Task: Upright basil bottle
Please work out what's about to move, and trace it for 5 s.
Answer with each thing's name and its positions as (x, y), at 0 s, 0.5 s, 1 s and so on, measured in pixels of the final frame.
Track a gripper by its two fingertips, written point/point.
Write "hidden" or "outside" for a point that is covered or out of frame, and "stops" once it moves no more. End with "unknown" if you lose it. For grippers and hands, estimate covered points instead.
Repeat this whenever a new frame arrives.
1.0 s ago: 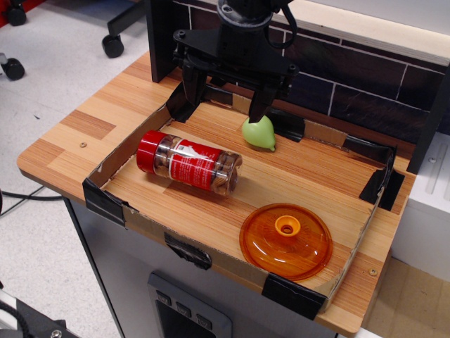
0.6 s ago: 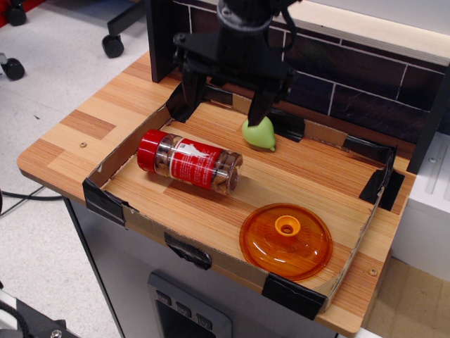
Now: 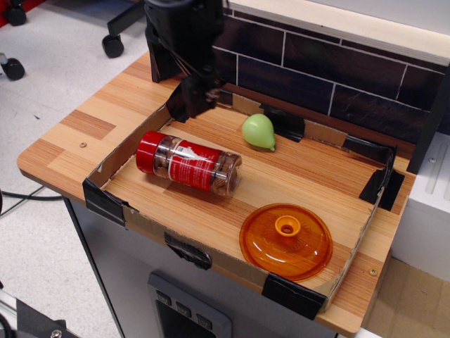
red-capped basil bottle: (188, 163) (188, 163) (188, 163) (188, 163) (188, 164) (188, 168) (187, 156) (184, 132) (180, 118) (163, 124) (162, 133)
black robot gripper: (176, 83)/(194, 117) (173, 78)/(160, 115) (161, 100)/(138, 139) (152, 121)/(127, 159) (158, 136)/(134, 175) (160, 146)/(139, 183) (157, 132)/(137, 164) (158, 101)/(138, 131) (162, 82)/(141, 113) (155, 84)/(134, 115) (170, 65)/(147, 99)

